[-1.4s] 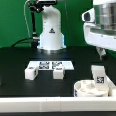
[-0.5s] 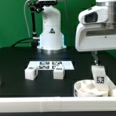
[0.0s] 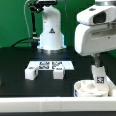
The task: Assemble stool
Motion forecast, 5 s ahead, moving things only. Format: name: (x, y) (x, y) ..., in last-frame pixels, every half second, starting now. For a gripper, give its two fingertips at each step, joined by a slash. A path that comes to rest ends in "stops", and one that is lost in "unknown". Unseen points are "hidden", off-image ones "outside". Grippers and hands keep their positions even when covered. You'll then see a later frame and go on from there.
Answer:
white stool leg: (100, 79) (100, 79) (100, 79) (100, 79) (100, 79) (99, 80) (99, 80) (102, 80) (104, 80) (105, 80) (105, 80)
round white stool seat: (91, 90) (91, 90) (91, 90) (91, 90) (91, 91) (91, 91) (91, 91) (93, 91) (93, 91) stops
gripper: (101, 66)/outside (104, 69)/outside (105, 71)/(110, 63) (105, 74)/(106, 66) (101, 75)/(103, 67) (101, 73)/(103, 69) (100, 73)/(104, 69) (98, 73)/(108, 70) (99, 72)/(111, 71) (99, 71)/(112, 71) (100, 70)/(112, 72)

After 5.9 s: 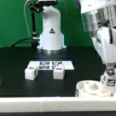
white stool leg: (109, 81) (107, 80) (106, 79) (105, 80) stops
round white stool seat: (93, 91) (92, 90) (92, 90) (91, 90) stops
gripper: (108, 70)/(111, 74) (112, 69)/(111, 74) (113, 68)/(111, 75) (100, 59)/(104, 64) (95, 60)/(106, 65) (83, 62)/(97, 65) (72, 65)/(88, 67) (69, 67)/(88, 68) (67, 70)/(89, 69) (61, 71)/(82, 71) (48, 72)/(68, 71)

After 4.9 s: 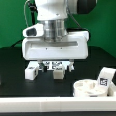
white stool leg: (59, 72) (59, 72) (59, 72) (59, 72) (59, 72) (59, 72) (59, 72) hidden (65, 57) (66, 58) (66, 60)
gripper: (47, 72)/(67, 71) (47, 70)/(66, 70) (49, 69)/(67, 70) (48, 69)/(65, 69) (49, 71)/(66, 71) (49, 74)/(66, 74) (53, 75)/(63, 75) (54, 73)/(63, 73) (61, 57)/(70, 57) (61, 62)/(71, 62) (61, 61)/(72, 60)

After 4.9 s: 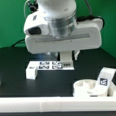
white stool leg: (67, 59) (66, 63) (70, 60) (75, 64) (80, 68) (81, 72) (82, 75) (82, 76) (83, 76) (80, 77) (80, 77)
gripper: (61, 59)/(72, 58) (60, 63)/(71, 62) (63, 57)/(76, 56) (71, 61)/(83, 60) (74, 63)/(87, 63) (76, 68)/(89, 67) (75, 71)/(88, 71) (75, 71)/(88, 71) (78, 71)/(90, 71) (73, 72)/(91, 72) (70, 64)/(94, 63)

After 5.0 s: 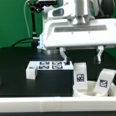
white stool leg: (105, 82) (105, 82) (105, 82) (105, 82) (105, 82) (105, 82) (105, 82) (106, 82) (107, 82) (108, 81) (109, 81)
white stool leg: (80, 77) (80, 77) (80, 77) (80, 77) (80, 77) (80, 77) (81, 77) (82, 77) (84, 78) (87, 78) (91, 80)
round white stool seat: (90, 91) (90, 91) (90, 91) (90, 91) (90, 91) (90, 91) (91, 91) (92, 92) (93, 92) stops
gripper: (70, 64)/(94, 63) (67, 57)/(92, 56) (66, 60)/(91, 58) (68, 58)/(93, 55) (68, 64)/(92, 62) (67, 71)/(91, 69) (74, 71)/(87, 70) (75, 71)/(87, 71) (76, 71)/(86, 72) (79, 70)/(86, 73) (87, 70)/(88, 74)

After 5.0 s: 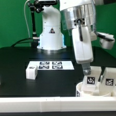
gripper: (87, 70)/(88, 74) (89, 69)/(88, 74) (91, 64)/(97, 70) (87, 66)/(104, 69) (85, 67)/(108, 67) (84, 68)/(108, 66) (85, 69)/(106, 65) (83, 74)/(97, 68) (84, 77)/(93, 70) (86, 75)/(91, 72) (84, 75)/(92, 72)

